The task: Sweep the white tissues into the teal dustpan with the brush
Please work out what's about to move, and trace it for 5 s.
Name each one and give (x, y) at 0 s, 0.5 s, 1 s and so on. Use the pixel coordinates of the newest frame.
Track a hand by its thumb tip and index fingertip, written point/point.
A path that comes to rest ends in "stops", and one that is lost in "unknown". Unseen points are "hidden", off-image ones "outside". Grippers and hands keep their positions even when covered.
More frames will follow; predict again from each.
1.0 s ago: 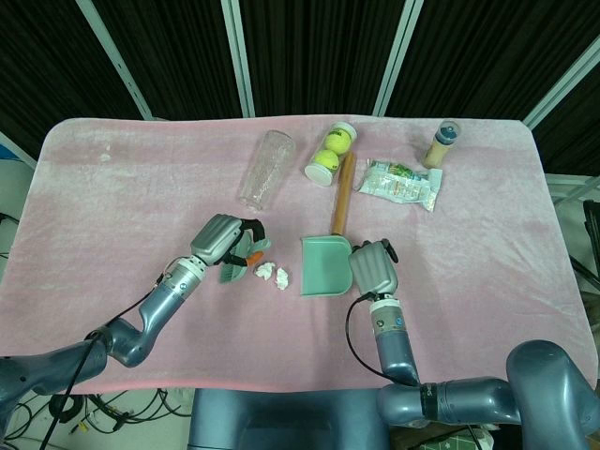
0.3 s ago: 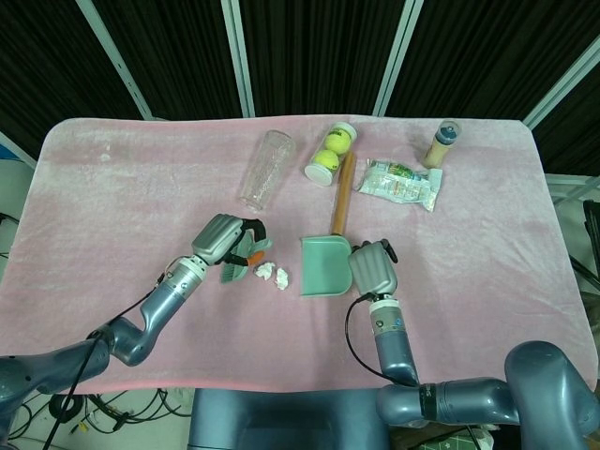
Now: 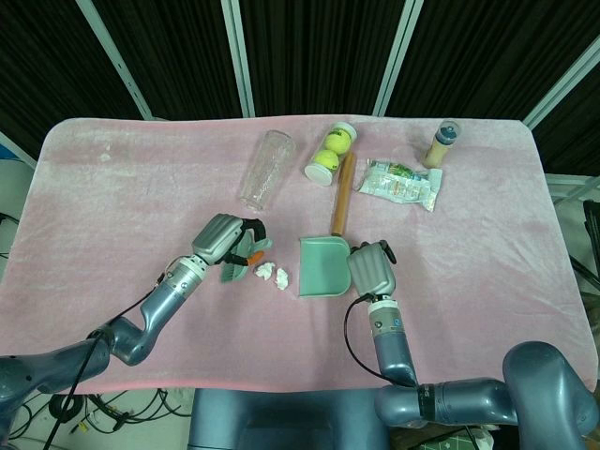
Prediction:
teal hand brush: (241, 255) (252, 258) (281, 269) (302, 271) (296, 264) (288, 266) (297, 275) (313, 278) (312, 274) (292, 254) (255, 243)
crumpled white tissue: (282, 278) (282, 278) (292, 284) (308, 289) (309, 289) (310, 291) (311, 293) (318, 296) stops
crumpled white tissue: (264, 271) (265, 271) hidden hidden hidden (305, 279) (306, 282) hidden hidden (316, 284) (309, 288)
left robot hand: (262, 253)/(260, 242) (275, 256)/(272, 245) (306, 270)/(304, 258) (325, 271)/(322, 258) (317, 262)/(314, 249) (309, 265)/(306, 252) (319, 275)/(316, 263) (335, 278)/(332, 266) (336, 274)/(333, 262) (313, 257)/(311, 244) (279, 247)/(278, 235)

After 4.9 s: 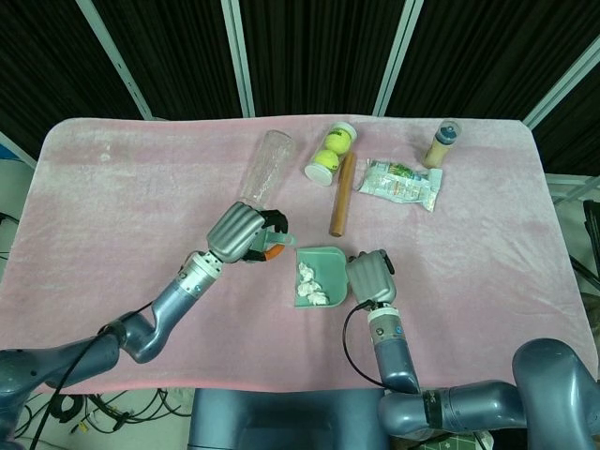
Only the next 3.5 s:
teal hand brush: (259, 241) (238, 250) (231, 250) (224, 251) (216, 253) (222, 253) (228, 253) (228, 253)
teal dustpan: (326, 278) (329, 278) (335, 288) stops
crumpled white tissue: (318, 298) (321, 299) (322, 312) stops
crumpled white tissue: (308, 288) (311, 289) (310, 302) stops
crumpled white tissue: (306, 272) (308, 273) (313, 285) (319, 288) stops
left robot hand: (283, 246)/(281, 233) (263, 253)/(262, 241) (257, 252)/(257, 240) (249, 257)/(251, 245) (243, 265)/(246, 253) (232, 267)/(243, 237) (207, 280)/(224, 230) (181, 298)/(200, 237)
right robot hand: (358, 271)/(351, 261) (361, 271)/(353, 261) (364, 272)/(357, 258) (368, 271)/(359, 244) (378, 269)/(367, 238) (386, 269)/(374, 236) (404, 274)/(387, 238) (426, 282)/(401, 242)

